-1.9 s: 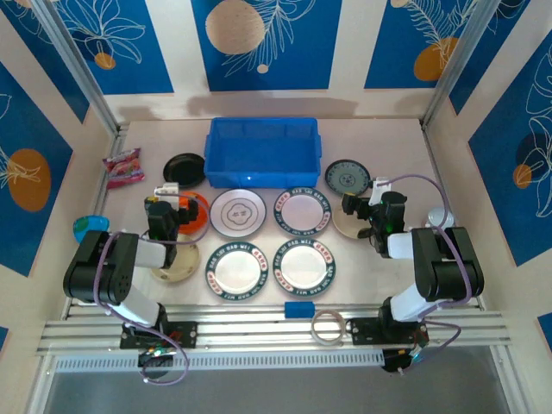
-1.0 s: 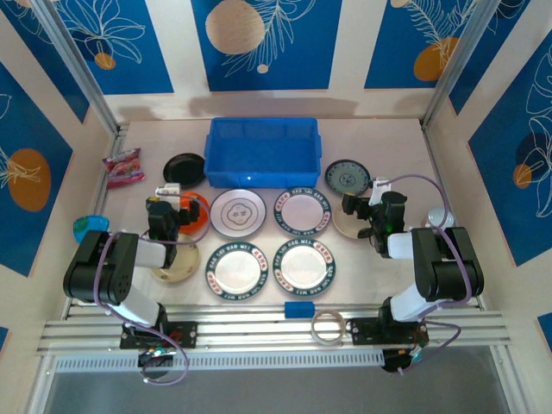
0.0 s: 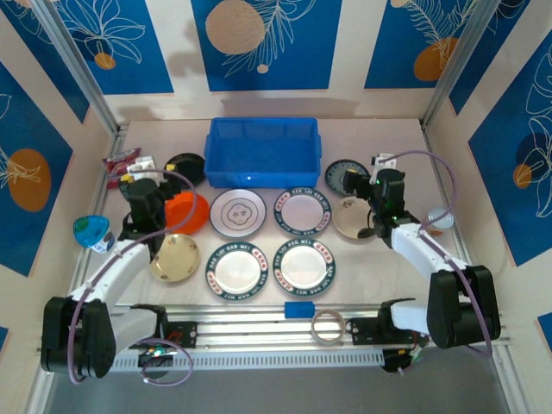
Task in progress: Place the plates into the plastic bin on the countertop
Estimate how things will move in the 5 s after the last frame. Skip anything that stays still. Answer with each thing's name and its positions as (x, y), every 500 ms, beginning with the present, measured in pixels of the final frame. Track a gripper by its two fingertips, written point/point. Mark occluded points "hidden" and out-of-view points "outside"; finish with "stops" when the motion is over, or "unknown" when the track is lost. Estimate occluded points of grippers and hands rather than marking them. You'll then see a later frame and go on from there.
small black plate: (185, 170) (185, 170) (185, 170) (185, 170) (185, 170) (185, 170) (185, 169) (185, 167) (177, 138) (239, 113) (268, 141)
robot's left gripper: (133, 175)/(167, 168) (148, 169)/(179, 160) (150, 181)/(161, 171) (157, 187)/(164, 180) (162, 188)/(168, 181) (165, 183)/(169, 178) (167, 179)/(169, 176) (165, 175)/(166, 174) (156, 137)/(156, 137) (220, 111)/(220, 111) (247, 140)/(247, 139)
robot's right gripper: (354, 172)/(385, 175) (318, 142)/(350, 144) (299, 153)/(322, 158) (300, 153)/(320, 159) (302, 154)/(321, 160) (304, 154)/(323, 161) (306, 154)/(326, 161) (307, 156)/(326, 163) (314, 149)/(333, 158) (335, 140)/(353, 152) (336, 149)/(352, 162)

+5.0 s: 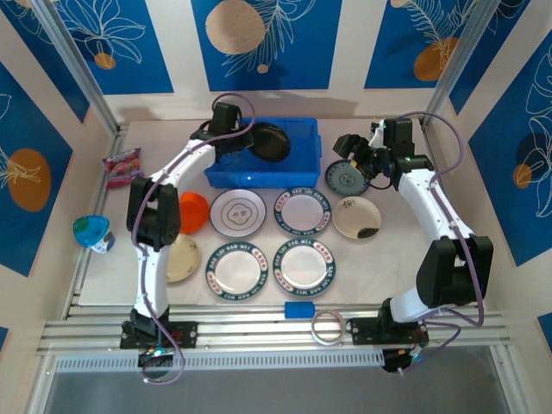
small black plate: (268, 141) (272, 148) (288, 157) stops
robot's left gripper: (247, 140)/(247, 139) (255, 148)/(255, 148) (269, 155)/(270, 155) (268, 158)/(275, 154) (258, 137)/(283, 130) (231, 157)/(260, 155) (240, 198)/(267, 198) (249, 197)/(273, 195) (251, 198)/(275, 196) stops
robot's right gripper: (336, 148)/(353, 162) (335, 150)/(352, 164) (333, 158)/(349, 172) (333, 161)/(350, 175) (334, 164)/(351, 178) (327, 199)/(347, 208) (329, 260)/(346, 269) (332, 271)/(341, 275) (328, 270)/(337, 275) (327, 272)/(330, 274) (328, 271)/(329, 271)

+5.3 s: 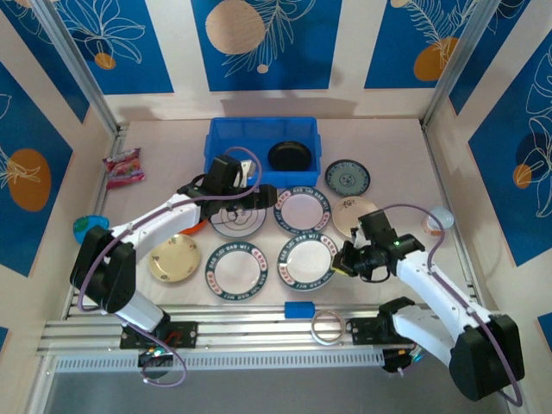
white plate with lettered teal rim: (308, 260) (298, 219) (288, 189) (279, 182) (271, 167) (263, 141) (248, 145) (244, 154) (241, 157) stops
robot's left gripper: (252, 201)/(275, 198) (259, 195)/(279, 191) (258, 185)/(264, 182) (253, 181)/(253, 181) (236, 182)/(246, 172) (205, 183)/(223, 173) (203, 181)/(221, 172) (202, 184)/(221, 175) stops
robot's right gripper: (334, 266)/(335, 267) (329, 219)/(330, 219) (315, 195)/(315, 196) (305, 181)/(309, 184) (301, 172)/(302, 172) (289, 140)/(290, 140) (270, 143)/(270, 143) (265, 153)/(265, 153) (259, 152)/(265, 155) (262, 154)/(269, 157) (267, 138)/(274, 141)

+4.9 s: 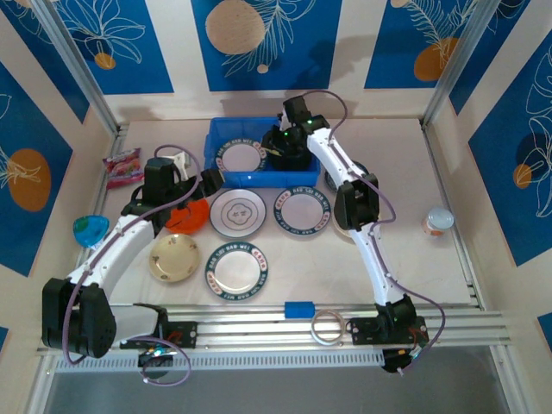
small blue-green patterned plate: (348, 178) (348, 178) (348, 178) (348, 178) (348, 178) (348, 178) (348, 178) (347, 175) (360, 162) (354, 156) (319, 159)
robot's left gripper: (201, 185)/(221, 177) (210, 185)/(230, 178) (220, 187)/(239, 181) (226, 189)/(244, 183) (228, 189)/(246, 183) (228, 188)/(246, 182) (229, 189)/(247, 182) (229, 189)/(248, 183) (230, 190)/(248, 184) (233, 183)/(250, 177) (246, 175)/(259, 167)
robot's right gripper: (264, 147)/(271, 150) (326, 111)/(333, 114) (373, 174)/(379, 180) (371, 183)/(376, 188) (368, 182)/(375, 187) (365, 181)/(371, 186) (363, 186)/(369, 190) (364, 186)/(366, 187) (375, 179)/(375, 180) (379, 154)/(379, 154) (312, 173)/(312, 173)

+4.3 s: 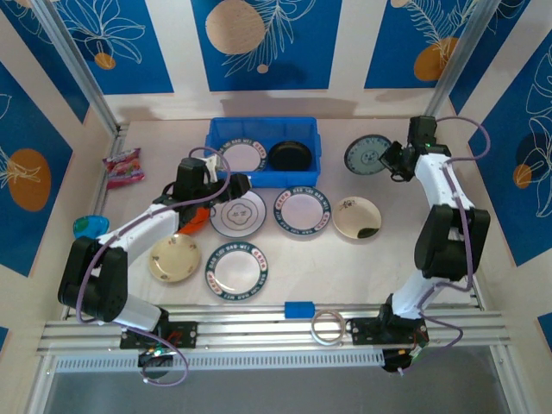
small blue-green patterned plate: (368, 154) (333, 158) (298, 161) (272, 162) (276, 153) (280, 146) (284, 148) (286, 152) (288, 155) stops
robot's left gripper: (231, 189)/(249, 183) (243, 175)/(258, 168) (248, 173)/(258, 167) (251, 165)/(252, 165) (253, 149)/(254, 148) (263, 145)/(264, 144) (269, 146)/(269, 145) (274, 150)/(275, 150) (272, 155)/(278, 153) (268, 146)/(281, 142) (267, 148)/(280, 145)
robot's right gripper: (388, 165)/(388, 165) (329, 165)/(329, 165) (300, 171)/(301, 171) (295, 167)/(295, 168) (317, 148)/(327, 154) (339, 158)/(348, 165) (347, 164)/(355, 171) (346, 166)/(354, 173) stops

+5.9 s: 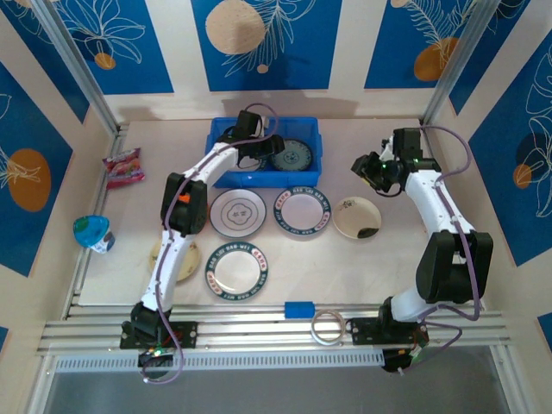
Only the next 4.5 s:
cream plate with dark patch: (356, 217) (356, 217) (356, 217) (356, 217) (356, 217) (355, 217) (353, 216) (349, 211) (334, 198) (319, 185)
robot's left gripper: (272, 151)/(283, 148) (268, 128)/(292, 124) (274, 157)/(298, 156) (280, 187)/(304, 186) (283, 184)/(306, 182) (285, 185)/(307, 182) (287, 189)/(309, 186) (288, 189)/(309, 186) (290, 188)/(308, 186) (285, 186)/(297, 184)
robot's right gripper: (354, 170)/(362, 177) (373, 206)/(382, 214) (373, 232)/(380, 240) (370, 233)/(377, 241) (365, 234)/(372, 241) (366, 233)/(371, 239) (369, 232)/(370, 233) (377, 228)/(377, 229) (376, 206)/(376, 206) (341, 195)/(341, 196)

